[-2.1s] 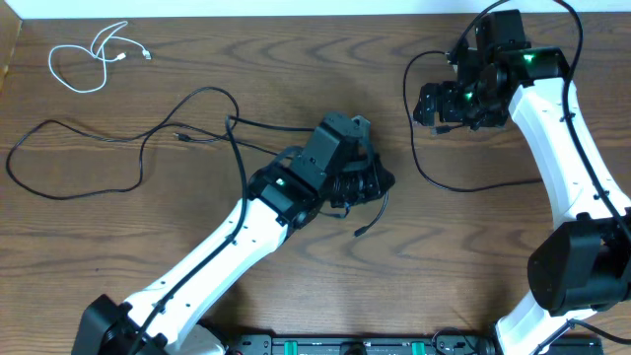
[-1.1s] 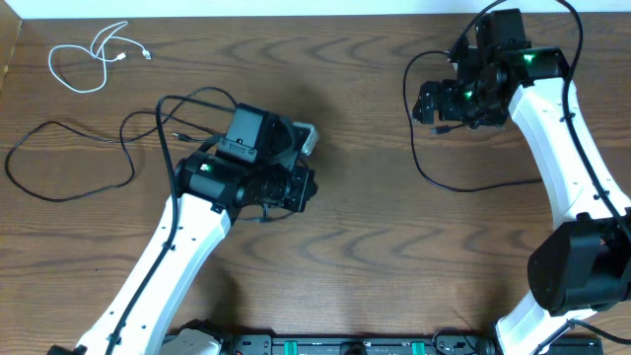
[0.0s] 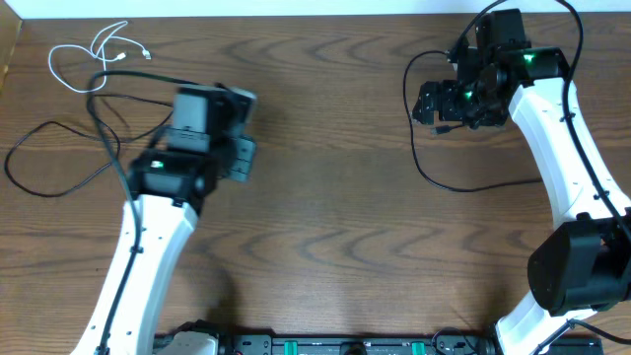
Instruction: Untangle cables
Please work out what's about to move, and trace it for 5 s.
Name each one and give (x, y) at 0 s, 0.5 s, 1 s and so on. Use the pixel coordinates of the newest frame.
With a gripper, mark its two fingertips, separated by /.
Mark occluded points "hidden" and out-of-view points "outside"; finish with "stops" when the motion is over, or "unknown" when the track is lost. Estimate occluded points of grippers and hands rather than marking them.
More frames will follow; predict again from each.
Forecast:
long black cable: (131, 137) (128, 137) (133, 137) (139, 139) (140, 140) (143, 147) (144, 147) (144, 147) (144, 147) (141, 144) (137, 136)
robot's left gripper: (233, 141)/(235, 142) (238, 135)/(239, 136) (267, 147)/(268, 148) (294, 166)/(295, 167) (277, 156)/(278, 158) (207, 144)/(242, 155) (211, 152)/(256, 147) (238, 178)/(271, 153) (256, 182)/(258, 180) (243, 178)/(244, 178) (221, 145)/(223, 145)

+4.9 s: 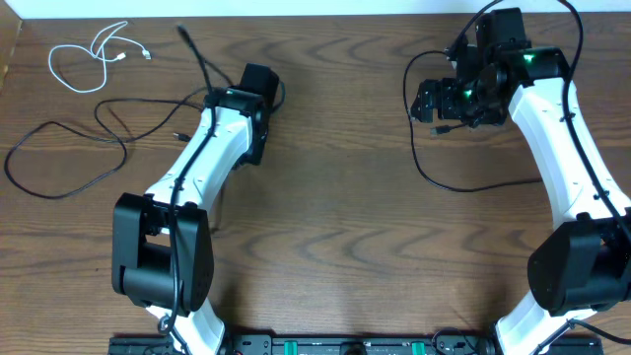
robot's left gripper: (225, 151)/(227, 151) (208, 107)/(210, 109) (215, 115)/(216, 116) (219, 124)/(234, 139) (249, 119)/(293, 132) (219, 164)/(255, 137) (214, 224)/(217, 181) (225, 234)/(219, 202) (221, 226)/(219, 214) (222, 212)/(222, 210) (194, 159)/(195, 157)
robot's right gripper: (413, 111)/(458, 114) (413, 111)/(458, 114) (412, 110)/(457, 114) (411, 111)/(456, 115) (409, 113)/(453, 116) (394, 119)/(439, 119) (393, 114)/(437, 114) stops

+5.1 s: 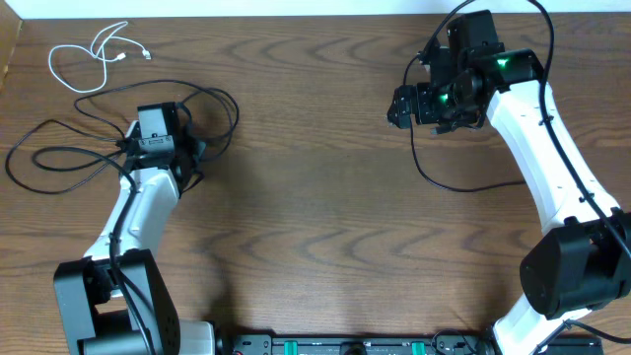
short black cable: (465, 133) (465, 133) (465, 133) (465, 133) (465, 133) (465, 133) (465, 133) (456, 133) (432, 133) (408, 133) (365, 156)
robot's left gripper: (185, 156)/(186, 154) (164, 160)/(165, 158) (133, 152)/(168, 121) (187, 142)/(223, 118) (220, 155)/(264, 142) (218, 153)/(266, 140) (218, 154)/(266, 140) (218, 154)/(266, 140) (233, 152)/(278, 140) (254, 143)/(293, 125) (265, 136)/(294, 107)
robot's right gripper: (389, 116)/(433, 115) (389, 117)/(434, 116) (390, 118)/(434, 117) (389, 113)/(433, 114) (429, 103)/(472, 114) (405, 150)/(448, 144) (403, 193)/(444, 177) (410, 191)/(436, 178) (405, 177)/(405, 177) (373, 104)/(373, 104) (367, 133)/(367, 133)

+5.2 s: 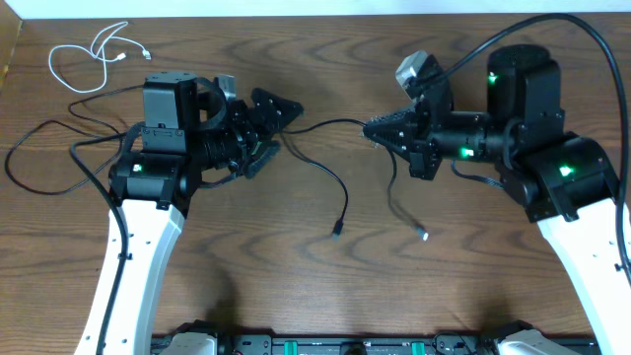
short black cable: (348, 166) (349, 161) (337, 167) (338, 166) (330, 170) (313, 161) (264, 171) (213, 188) (190, 193) (178, 192) (147, 213)
robot's left gripper: (283, 141)/(304, 107) (303, 150)/(310, 106) (306, 140)/(309, 110) (307, 134)/(309, 116) (308, 126)/(308, 124) (307, 106)/(307, 104) (219, 153)/(220, 151) (124, 202)/(125, 201) (152, 151)/(154, 150) (128, 163)/(130, 162) (67, 201)/(69, 199)
robot's right gripper: (365, 130)/(365, 130) (340, 128)/(340, 128) (326, 136)/(326, 136) (327, 134)/(327, 134) (324, 138)/(329, 130) (332, 144)/(364, 109) (369, 132)/(407, 108) (377, 123)/(419, 101) (380, 120)/(423, 98) stops

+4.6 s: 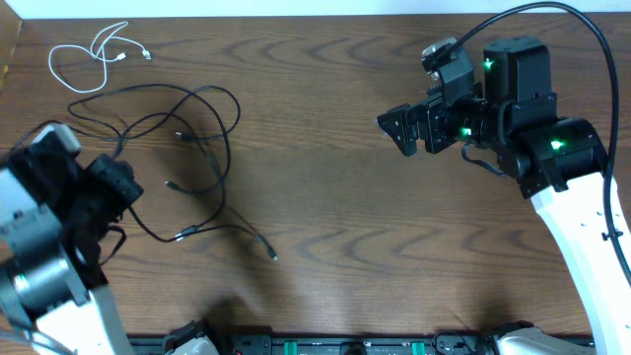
short black cable: (175, 191) (140, 219) (104, 247) (96, 254) (91, 259) (91, 259) (91, 259) (91, 259) (93, 262) (100, 262) (111, 267)
robot's left gripper: (125, 166)/(126, 165) (46, 217)/(47, 215) outside outside outside/(0, 220) (70, 265)/(79, 235) (104, 250)/(121, 222) (96, 255)/(122, 230) (123, 236)/(125, 233) (153, 210)/(154, 209) (175, 199)/(175, 198)

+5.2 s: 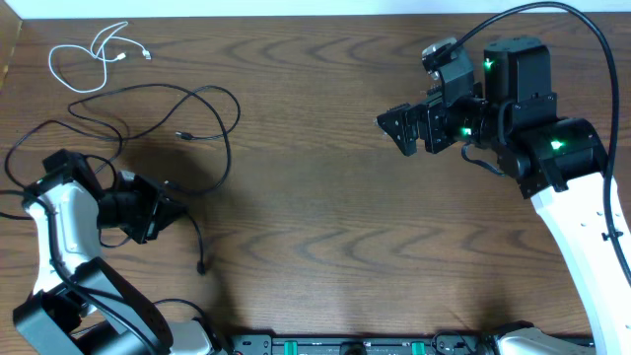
short black cable: (115, 270) (126, 280) (128, 278) stops
robot's left gripper: (186, 208)/(186, 207) (190, 249)/(191, 247) (194, 259)/(201, 238) (179, 245)/(187, 213) (58, 304)/(56, 266) outside outside/(13, 340) outside/(3, 321) outside (19, 342)/(8, 303) (26, 324)/(17, 296)
robot's right gripper: (380, 119)/(424, 98) (380, 120)/(424, 99) (380, 119)/(424, 98) (380, 120)/(424, 99) (380, 121)/(424, 100) (375, 120)/(418, 101) (375, 119)/(417, 100) (374, 115)/(417, 97) (373, 111)/(416, 93) stops

